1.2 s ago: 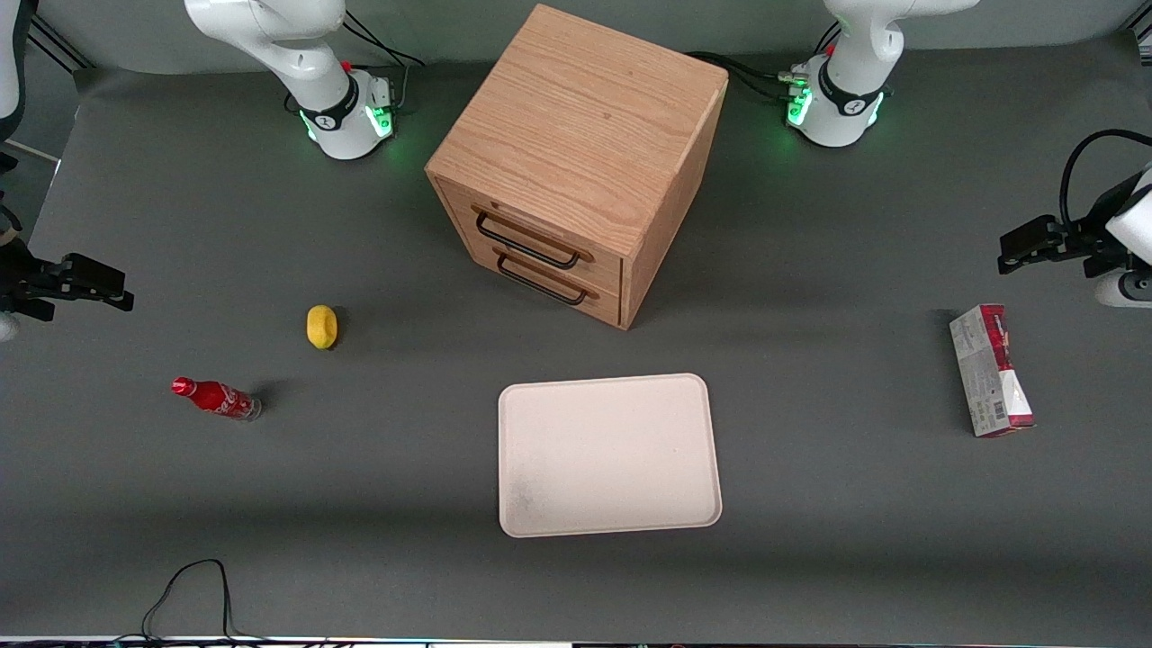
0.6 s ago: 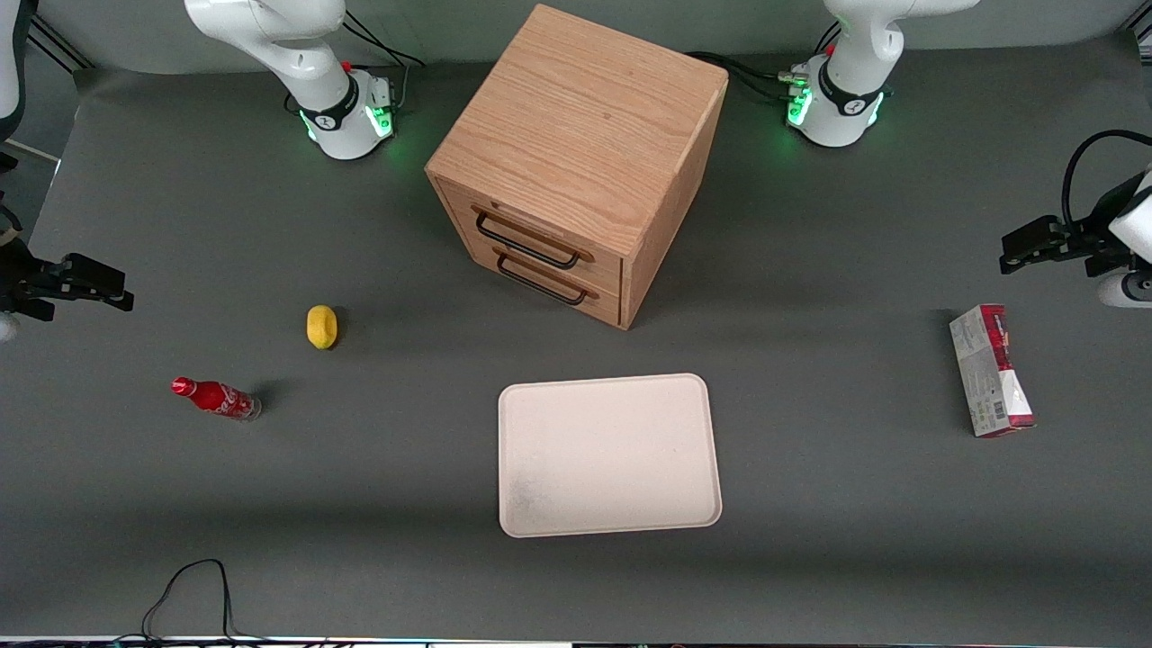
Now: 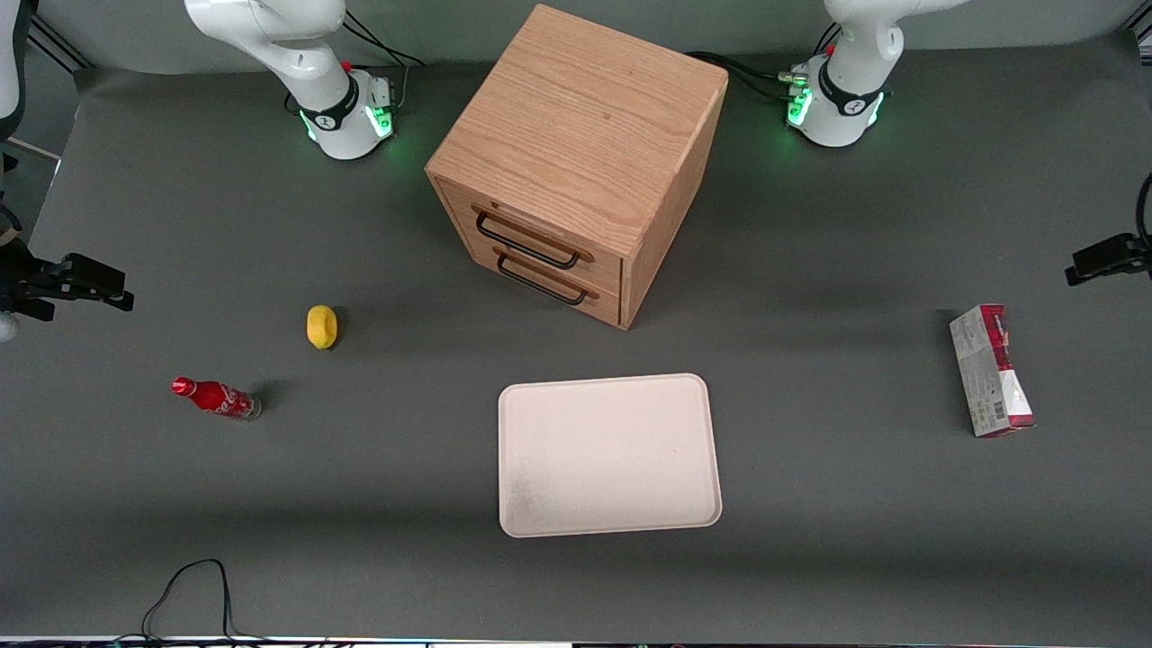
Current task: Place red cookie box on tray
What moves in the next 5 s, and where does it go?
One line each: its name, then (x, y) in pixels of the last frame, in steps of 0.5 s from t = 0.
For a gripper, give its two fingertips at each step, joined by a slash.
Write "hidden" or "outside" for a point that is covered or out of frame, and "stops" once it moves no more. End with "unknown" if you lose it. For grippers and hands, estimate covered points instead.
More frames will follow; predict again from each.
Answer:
red and white cookie box: (992, 371) (992, 371) (992, 371) (992, 371) (992, 371) (994, 372) (995, 372) (1010, 362) (1042, 339) (1074, 316) (982, 339)
gripper: (1072, 278)/(1149, 274) (1105, 277)/outside (1039, 315)/(1101, 311) (996, 351)/(1051, 348) (971, 357)/(1022, 355) (967, 357)/(1008, 356) (989, 360)/(990, 360) (1031, 348)/(1033, 348) (1125, 271)/(1128, 271) (1122, 275)/(1125, 276) (956, 326)/(959, 326)

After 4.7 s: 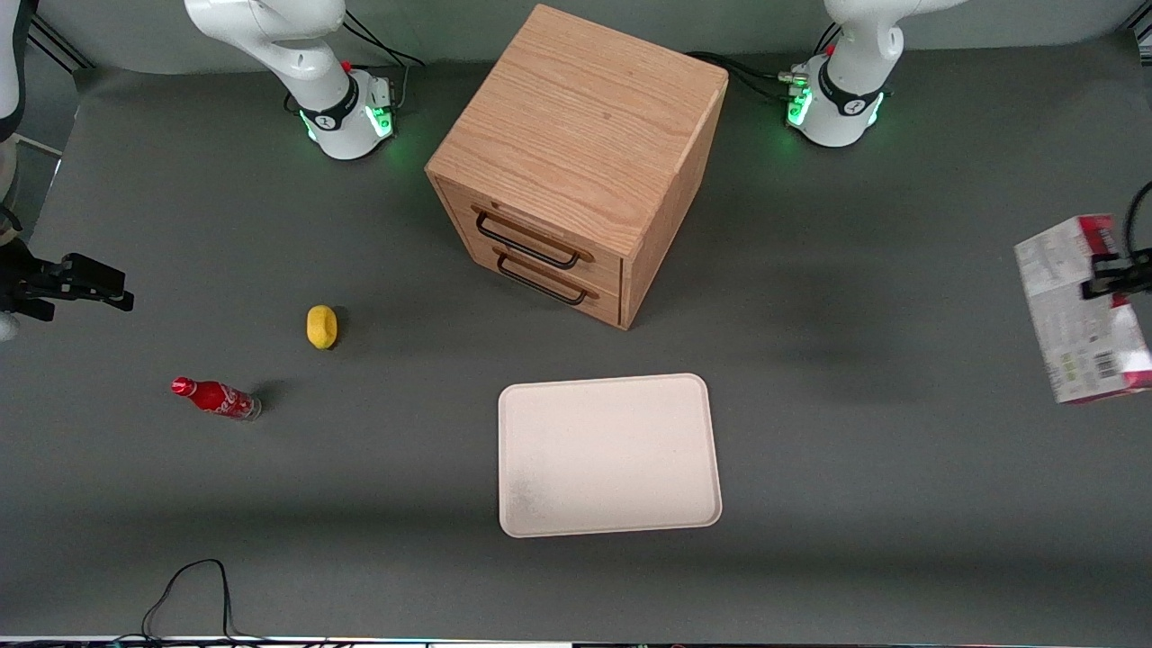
red and white cookie box: (1085, 308) (922, 357) (759, 406) (712, 428) (699, 441) stops
gripper: (1081, 293)/(1083, 293) (884, 347)/(887, 347) (722, 393)/(725, 393) (704, 422)/(706, 421) (697, 428)/(699, 428) (686, 431)/(688, 431) (670, 427)/(706, 428) (689, 365)/(755, 367) (770, 307)/(845, 303) (901, 302)/(974, 296) (975, 303)/(1049, 300)

